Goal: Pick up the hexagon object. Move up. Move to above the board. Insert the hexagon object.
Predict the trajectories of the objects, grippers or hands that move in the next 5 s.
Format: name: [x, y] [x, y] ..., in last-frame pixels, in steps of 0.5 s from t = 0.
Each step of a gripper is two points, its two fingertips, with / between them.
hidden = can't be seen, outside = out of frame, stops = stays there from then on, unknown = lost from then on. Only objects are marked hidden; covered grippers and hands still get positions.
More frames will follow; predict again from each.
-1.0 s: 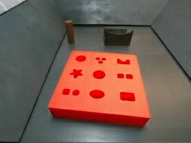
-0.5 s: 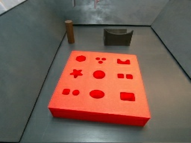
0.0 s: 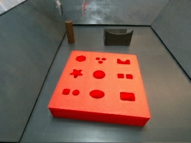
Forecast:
brown hexagonal peg: [70, 32] [70, 32] [70, 32] [71, 30] [73, 29] [71, 20] [70, 11] [69, 3] [68, 0] hidden hidden
gripper: [83, 16]/[64, 15] [78, 26]/[60, 26] [75, 33]/[67, 33] [76, 31]/[68, 31] [78, 30]/[70, 30] [76, 21]/[68, 21] [76, 11]/[67, 12] outside outside outside outside

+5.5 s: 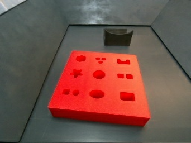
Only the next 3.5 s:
brown hexagonal peg: hidden hidden [76, 2] [78, 14] [81, 25] [83, 36] [83, 45] [74, 45]
red board with shaped holes: [100, 87] [100, 87] [100, 87] [100, 87] [100, 87] [100, 87] [99, 86] [97, 84]
gripper: outside outside outside [86, 11]/[72, 10] [89, 29]/[76, 30] [92, 44]/[80, 44] [91, 46]/[80, 46] [81, 47]/[70, 47]

